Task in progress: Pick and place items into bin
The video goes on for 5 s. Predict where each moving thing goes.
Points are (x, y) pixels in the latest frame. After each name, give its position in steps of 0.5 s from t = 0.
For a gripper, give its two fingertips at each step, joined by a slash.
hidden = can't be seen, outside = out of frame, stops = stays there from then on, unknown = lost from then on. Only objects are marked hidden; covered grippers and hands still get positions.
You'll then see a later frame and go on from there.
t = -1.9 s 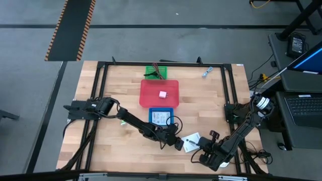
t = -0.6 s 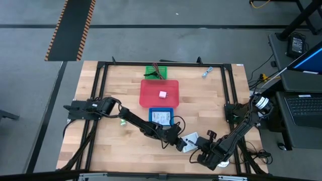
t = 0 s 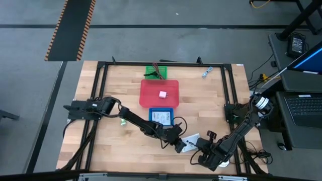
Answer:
white packaged card with printed picture: (190, 143) (191, 150) (181, 144) (173, 132) (167, 120) (164, 118) (163, 118) stops
robot's left gripper: (185, 145)/(186, 146) (185, 152)/(185, 153) (177, 147)/(177, 148) (167, 135)/(167, 137) (159, 122)/(159, 123) (157, 118)/(157, 119) (157, 118)/(157, 119) (157, 116)/(158, 119) (157, 114)/(158, 118) (158, 112)/(159, 116) (148, 110)/(148, 112)
robot's right gripper: (200, 147)/(200, 147) (203, 147)/(203, 147) (201, 145)/(201, 145) (197, 149)/(197, 149) (195, 147)/(195, 147) (192, 143)/(192, 143) (190, 140)/(190, 140) (190, 140)/(190, 140) (190, 140)/(190, 140) (189, 138)/(189, 138) (182, 129)/(182, 129)

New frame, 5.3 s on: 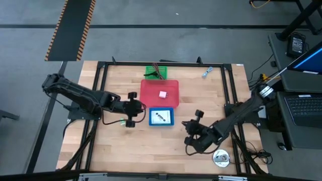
robot's left gripper: (143, 111)/(143, 111) (140, 105)/(140, 105) stops
robot's right gripper: (182, 122)/(182, 122) (189, 103)/(189, 103) (196, 90)/(196, 90) (202, 84)/(202, 84) (203, 83)/(203, 83) (202, 78)/(206, 77) (201, 77)/(208, 78) (201, 74)/(208, 76) (203, 74)/(209, 76) (203, 74)/(207, 75) (204, 78)/(204, 78)

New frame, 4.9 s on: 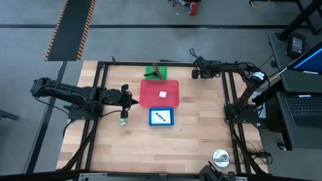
light blue coiled cable: hidden hidden hidden hidden (182, 90) (179, 89) (176, 88) (167, 82) (157, 75) (155, 72) (156, 71)
robot's right gripper: (204, 77)/(205, 77) (204, 81)/(204, 81) (199, 83)/(200, 83) (189, 87)/(189, 87) (184, 95)/(184, 95) (183, 99)/(183, 99) (182, 94)/(182, 94) (170, 87)/(170, 87) (161, 79)/(161, 79) (160, 75)/(160, 75) (162, 74)/(162, 74)

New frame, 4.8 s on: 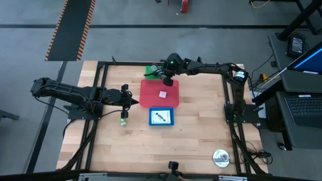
robot's left gripper: (139, 103)/(139, 103) (139, 103)/(139, 103) (139, 103)/(139, 103) (139, 103)/(139, 103) (138, 102)/(138, 102) (139, 110)/(139, 110) (137, 122)/(137, 122) (130, 122)/(130, 122) (123, 119)/(125, 122) (122, 119)/(125, 125) (121, 120)/(124, 127)
robot's right gripper: (161, 73)/(161, 73) (161, 75)/(161, 75) (161, 75)/(161, 74) (161, 72)/(161, 71) (156, 77)/(156, 76) (161, 98)/(161, 98) (169, 116)/(169, 116) (170, 123)/(170, 123) stops

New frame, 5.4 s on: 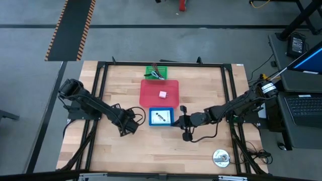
green and white plug adapter: hidden hidden hidden hidden hidden hidden (136, 120) (140, 116) (144, 108) (147, 100) (151, 95)
robot's left gripper: (119, 116)/(122, 124) (120, 118)/(123, 125) (123, 118)/(125, 125) (123, 120)/(125, 125) (123, 121)/(125, 126) (126, 116)/(127, 121) (134, 116)/(135, 122) (140, 116)/(140, 121) (146, 102)/(147, 107) (150, 94)/(152, 99) (149, 91)/(151, 96)
robot's right gripper: (171, 126)/(171, 126) (171, 126)/(171, 126) (171, 126)/(171, 126) (171, 126)/(171, 126) (171, 126)/(171, 126) (171, 126)/(171, 126) (171, 126)/(171, 126) (171, 126)/(171, 126) (169, 122)/(169, 122) (169, 122)/(169, 122) (168, 118)/(168, 118)

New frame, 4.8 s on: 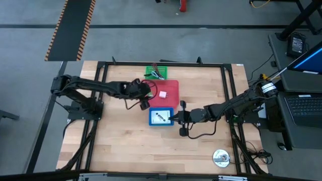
robot's left gripper: (148, 92)/(150, 97) (150, 93)/(151, 98) (151, 93)/(153, 99) (153, 93)/(154, 97) (145, 103)/(145, 103) (134, 101)/(134, 101) (128, 100)/(128, 100) (129, 100)/(129, 100) (129, 96)/(129, 96) stops
robot's right gripper: (168, 119)/(168, 119) (169, 118)/(169, 118) (169, 118)/(169, 118) (169, 118)/(169, 118) (169, 121)/(169, 121) (169, 121)/(169, 121) (166, 113)/(166, 113) (166, 112)/(166, 112) (189, 99)/(189, 99) (196, 106)/(196, 106) (196, 108)/(196, 108)

